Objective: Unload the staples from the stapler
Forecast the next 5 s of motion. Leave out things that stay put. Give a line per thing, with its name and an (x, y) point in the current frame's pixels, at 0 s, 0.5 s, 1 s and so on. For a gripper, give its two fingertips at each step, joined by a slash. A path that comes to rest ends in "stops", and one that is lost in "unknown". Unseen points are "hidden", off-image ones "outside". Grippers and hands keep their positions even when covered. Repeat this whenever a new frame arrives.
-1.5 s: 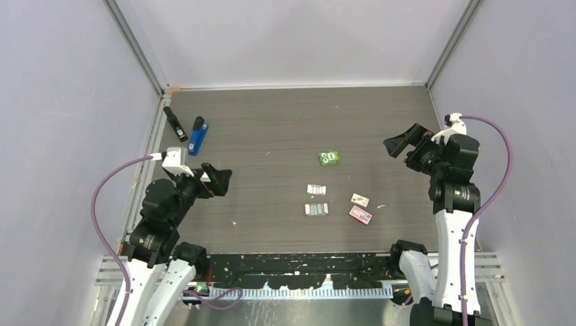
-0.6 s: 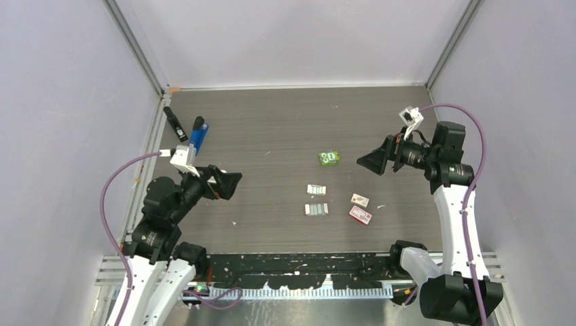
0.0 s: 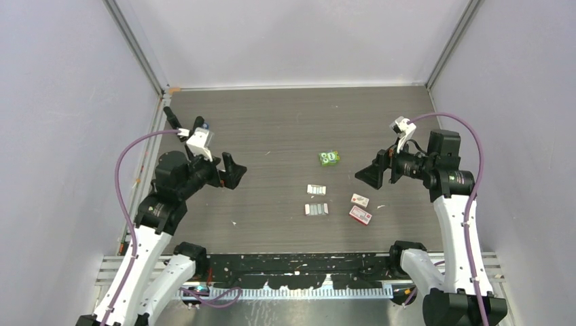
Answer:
white stapler: hidden hidden (214, 176) hidden hidden (214, 176) (213, 178) (211, 180) (219, 180) (220, 180) (227, 181)
robot's left gripper: (221, 160)/(246, 167) (226, 158)/(249, 169) (217, 146)/(243, 152) (217, 164)/(236, 181) (217, 166)/(233, 183) (217, 171)/(230, 188) (218, 172)/(229, 184) (220, 172)/(226, 177) (227, 170)/(233, 174) (221, 169)/(235, 178) (222, 172)/(225, 174)

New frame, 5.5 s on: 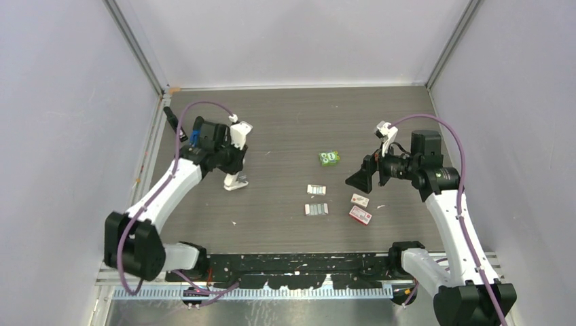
white stapler: (236, 181) (249, 182) (263, 184) (271, 185) (271, 186) (272, 187) (272, 183) (273, 174) (272, 170) stops
robot's left gripper: (236, 165)/(242, 168) (259, 179)/(264, 182) (263, 171)/(268, 174) (259, 174)/(264, 176) (261, 175)/(266, 176) (259, 181)/(264, 180) (260, 176)/(264, 172) (266, 174)/(268, 167) (268, 169)/(270, 162) stops
robot's right gripper: (346, 180)/(361, 166) (335, 190)/(344, 174) (320, 197)/(324, 176) (295, 180)/(304, 165) (292, 177)/(294, 175) (291, 187)/(300, 172) (292, 191)/(300, 173) (294, 201)/(294, 174) (280, 178)/(286, 156) (282, 171)/(287, 156) (282, 169)/(285, 158)

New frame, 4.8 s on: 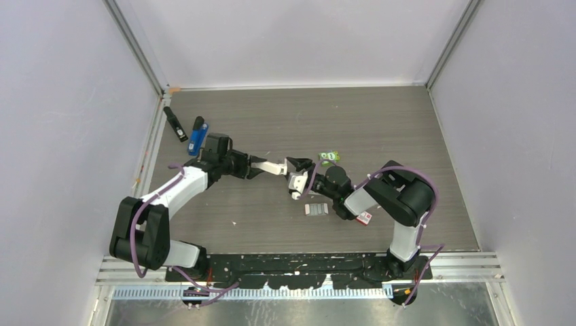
white stapler: (269, 167) (269, 167) (269, 167) (271, 172) (269, 173) (267, 171) (263, 166) (260, 165) (254, 171) (243, 175) (236, 178)
robot's left gripper: (264, 169)/(265, 162) (264, 169)/(265, 162) (264, 169)/(265, 162) (263, 172)/(263, 165) (262, 175)/(262, 168) (263, 174)/(263, 168) (258, 167)/(258, 160) (254, 166)/(254, 159) (245, 170)/(247, 164) (230, 173)/(233, 169) (228, 175)/(232, 172)
robot's right gripper: (282, 169)/(286, 157) (280, 171)/(284, 159) (280, 169)/(283, 160) (287, 173)/(288, 165) (289, 176)/(289, 167) (289, 175)/(288, 167) (284, 177)/(283, 158) (291, 181)/(290, 154) (316, 175)/(319, 147) (365, 156)/(381, 135) (400, 146)/(422, 135)

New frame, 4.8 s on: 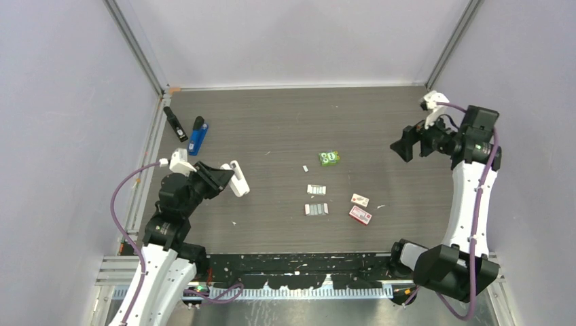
white stapler: (236, 178) (236, 178) (235, 178) (232, 179) (230, 180) (226, 179) (213, 177) (211, 179) stops
robot's left gripper: (227, 174)/(231, 172) (227, 174)/(232, 172) (227, 174)/(231, 172) (223, 175)/(227, 172) (219, 177)/(224, 174) (218, 172)/(224, 170) (206, 171)/(212, 168) (201, 176)/(207, 172) (199, 179)/(216, 168) (195, 169)/(217, 154) (210, 172)/(229, 158)
robot's right gripper: (390, 147)/(411, 133) (407, 149)/(430, 141) (407, 148)/(430, 141) (400, 148)/(421, 139) (377, 151)/(394, 138) (366, 160)/(379, 145) (363, 164)/(375, 148) stops

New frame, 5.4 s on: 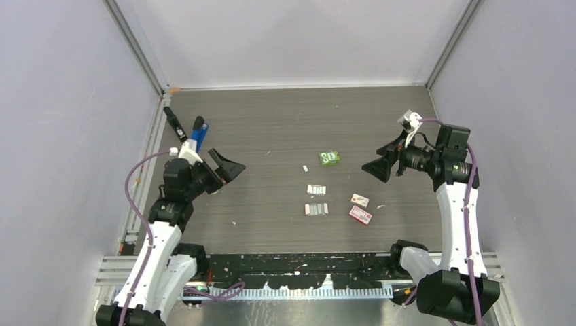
robot's left gripper: (228, 177)/(244, 166) (246, 187)/(263, 181) (257, 194)/(275, 191) (268, 203)/(289, 204) (281, 205)/(302, 214) (288, 200)/(309, 211) (293, 204)/(313, 215) (298, 208)/(320, 216) (299, 197)/(323, 205) (285, 189)/(309, 192) (266, 179)/(280, 177)

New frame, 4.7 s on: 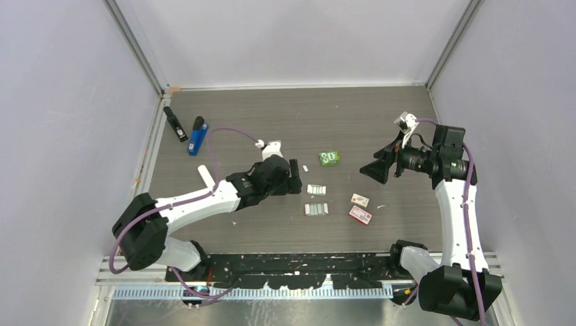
white stapler: (208, 179) (208, 179) (208, 179) (208, 179) (208, 179) (208, 179) (208, 179) (208, 179) (208, 179) (208, 179) (189, 182)
robot's left gripper: (278, 185)/(301, 184) (249, 168)/(263, 164) (189, 163)/(202, 153) (197, 172)/(211, 162) (197, 168)/(214, 158) (199, 151)/(221, 141) (197, 162)/(219, 150) (196, 173)/(216, 162) (199, 176)/(215, 168) (203, 175)/(209, 173) (184, 179)/(190, 175)

